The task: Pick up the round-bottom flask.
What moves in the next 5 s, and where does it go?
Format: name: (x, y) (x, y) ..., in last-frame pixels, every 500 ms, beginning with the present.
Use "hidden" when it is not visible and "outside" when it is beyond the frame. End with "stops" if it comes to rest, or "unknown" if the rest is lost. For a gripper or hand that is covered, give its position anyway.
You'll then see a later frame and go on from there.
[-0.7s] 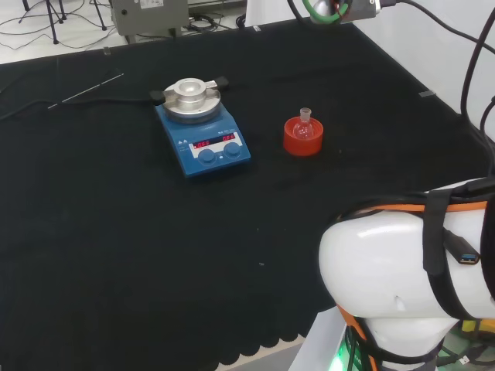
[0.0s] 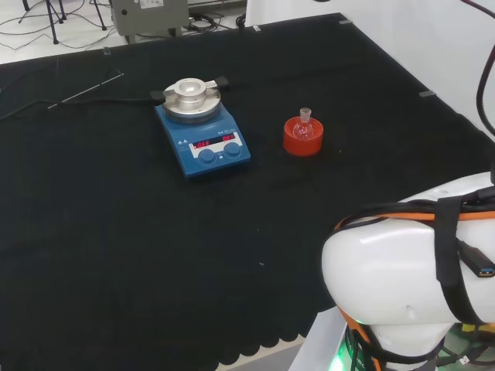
robot's hand: outside outside outside outside outside (278, 23) (284, 44) (303, 59) (315, 72) (302, 98) (304, 101)

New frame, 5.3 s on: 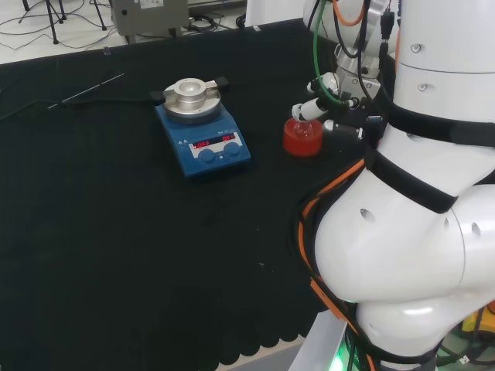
clear round-bottom flask: (304, 126) (304, 126) (304, 126) (304, 126) (304, 126) (304, 126) (304, 126) (304, 126) (304, 123) (305, 111) (306, 99)
robot's hand: (307, 101) (307, 107) (306, 109) (306, 115) (303, 116) (304, 118) (305, 116) (305, 116) (305, 116) (305, 113) (306, 101)

